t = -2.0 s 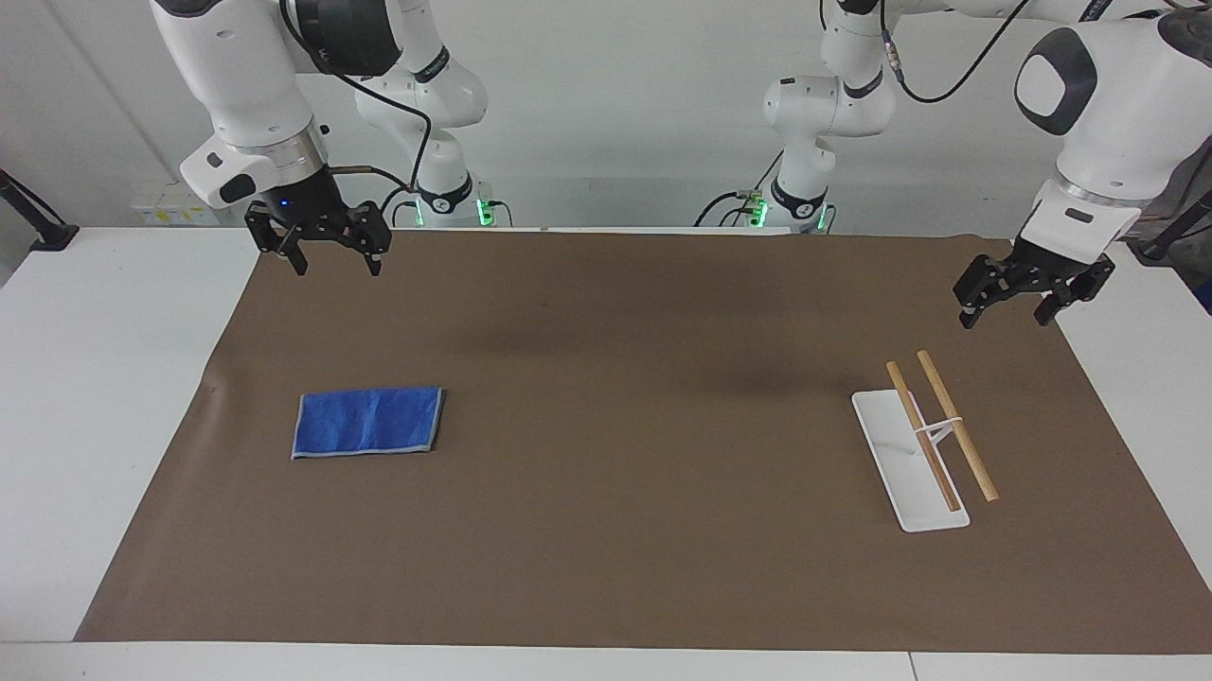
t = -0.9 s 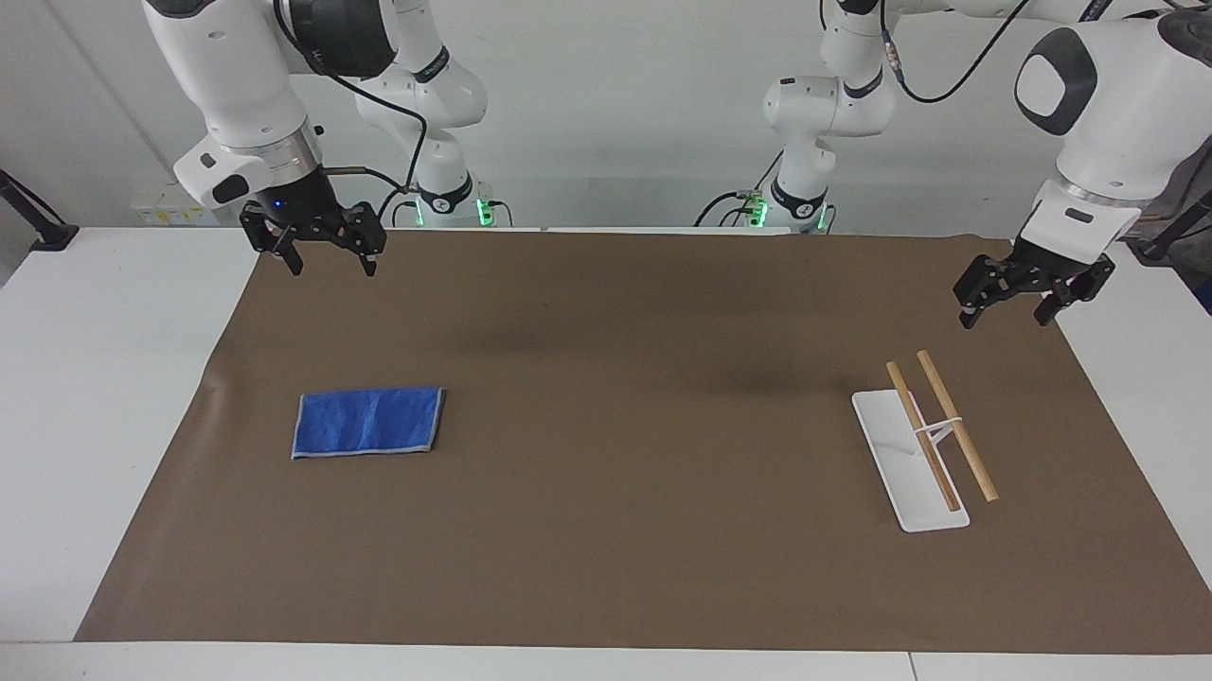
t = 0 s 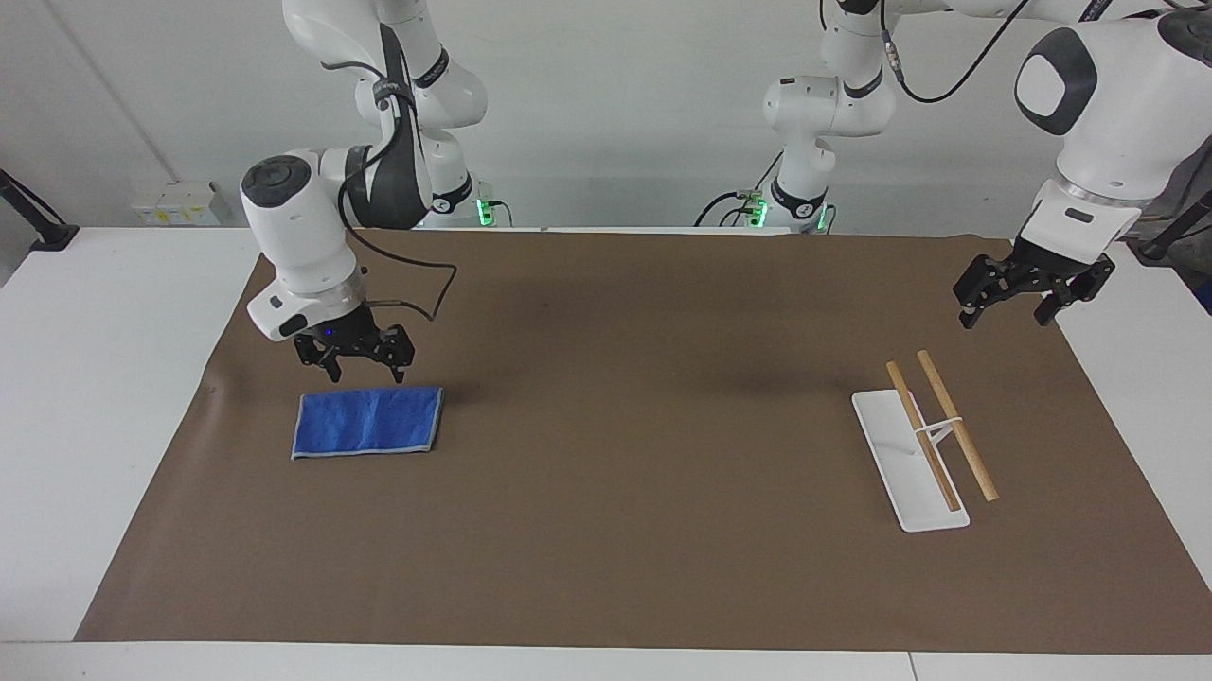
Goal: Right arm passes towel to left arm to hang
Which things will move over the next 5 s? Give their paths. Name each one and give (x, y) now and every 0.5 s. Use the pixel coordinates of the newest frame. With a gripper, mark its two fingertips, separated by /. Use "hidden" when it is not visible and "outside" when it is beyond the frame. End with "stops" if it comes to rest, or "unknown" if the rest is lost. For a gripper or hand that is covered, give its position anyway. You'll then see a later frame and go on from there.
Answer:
blue towel: (367, 422) (367, 422) (367, 422) (367, 422) (369, 423) (385, 424) (462, 404) (561, 366) (629, 341) (663, 333) (665, 331)
robot's left gripper: (970, 322)/(1039, 318) (970, 322)/(1039, 318) (970, 322)/(1039, 318) (970, 322)/(1039, 318) (970, 322)/(1039, 318) (970, 322)/(1039, 318) (970, 322)/(1039, 318) (968, 322)/(1038, 318) (924, 325)/(977, 321) (835, 337)/(866, 320) (762, 344)/(774, 320)
robot's right gripper: (339, 380)/(398, 381) (339, 418)/(393, 418) (344, 417)/(395, 417) (346, 416)/(397, 416) (364, 420)/(386, 419) (388, 419)/(389, 419) (456, 389)/(458, 389) (550, 351)/(552, 351) (635, 324)/(637, 324) (656, 318)/(657, 318) (657, 317)/(659, 317)

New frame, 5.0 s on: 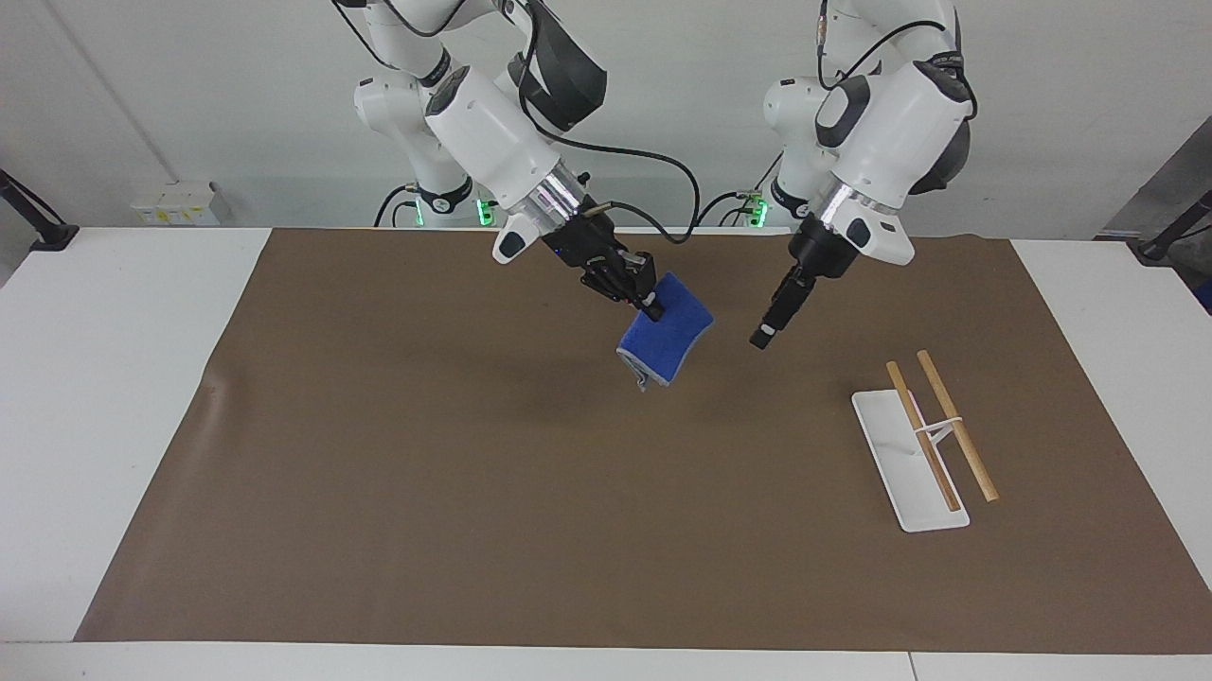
blue towel: (665, 331) (657, 323) (654, 320) (653, 320) (656, 320) (660, 321) (760, 360) (820, 383) (916, 413) (919, 427) (940, 440)
robot's left gripper: (761, 344)/(773, 320) (700, 334)/(705, 307) (691, 325)/(687, 296) (688, 324)/(679, 297) (684, 322)/(684, 320) (696, 327)/(696, 327) (772, 357)/(772, 356) (899, 385)/(899, 385) (955, 411)/(956, 410) (920, 424)/(920, 423) (968, 434)/(968, 434)
robot's right gripper: (657, 317)/(659, 317) (649, 310)/(651, 310) (648, 306)/(650, 306) (648, 306)/(649, 306) (648, 306)/(649, 306) (646, 306)/(649, 305) (576, 316)/(617, 318) (486, 300)/(543, 308) (435, 302)/(497, 304) (416, 304)/(478, 306) (400, 305)/(461, 309)

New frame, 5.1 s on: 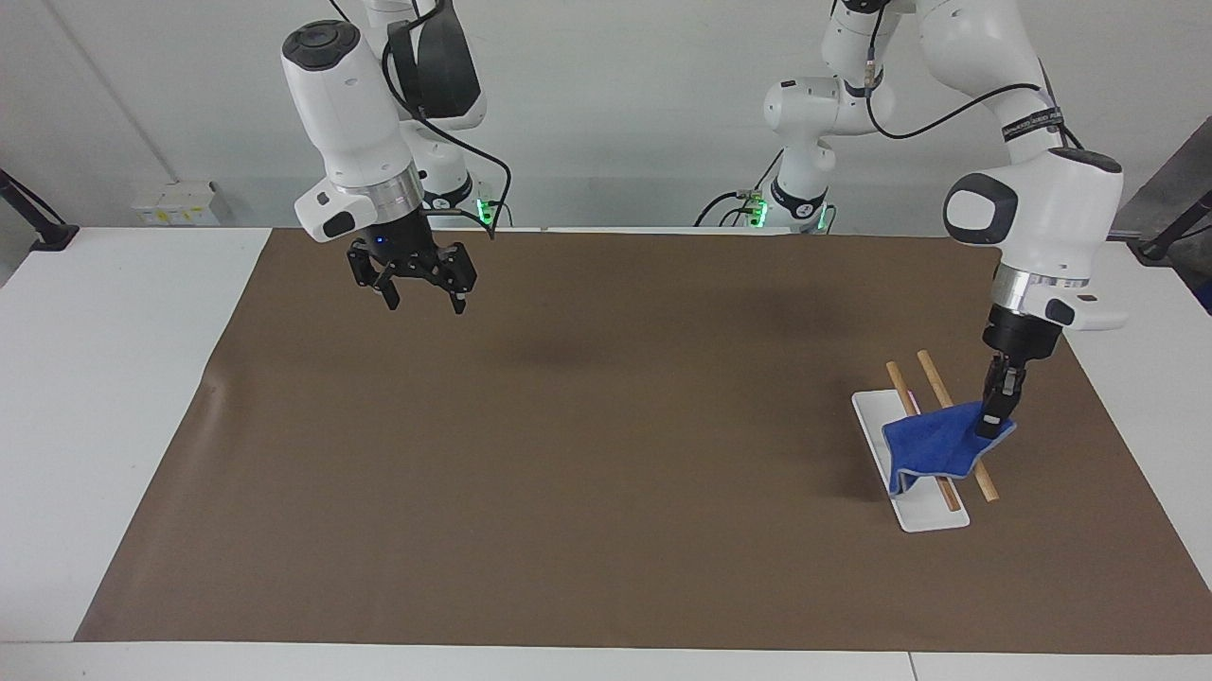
robot's left gripper: (989, 433)/(989, 433) (1055, 424)/(1054, 423) (1029, 418)/(1029, 417) (1003, 409)/(1003, 408) (997, 409)/(999, 400) (997, 399)/(1016, 375) (1021, 362)/(1052, 337) (1003, 308)/(1047, 289) (980, 290)/(1036, 280) (981, 288)/(1039, 281) (985, 284)/(1055, 276)
robot's right gripper: (398, 306)/(459, 310) (352, 295)/(416, 300) (311, 256)/(378, 266) (313, 254)/(380, 264) (308, 257)/(376, 262) (319, 258)/(385, 261) (312, 258)/(378, 262) (267, 256)/(330, 265) (250, 254)/(311, 265) (312, 260)/(378, 263) (325, 260)/(392, 261)

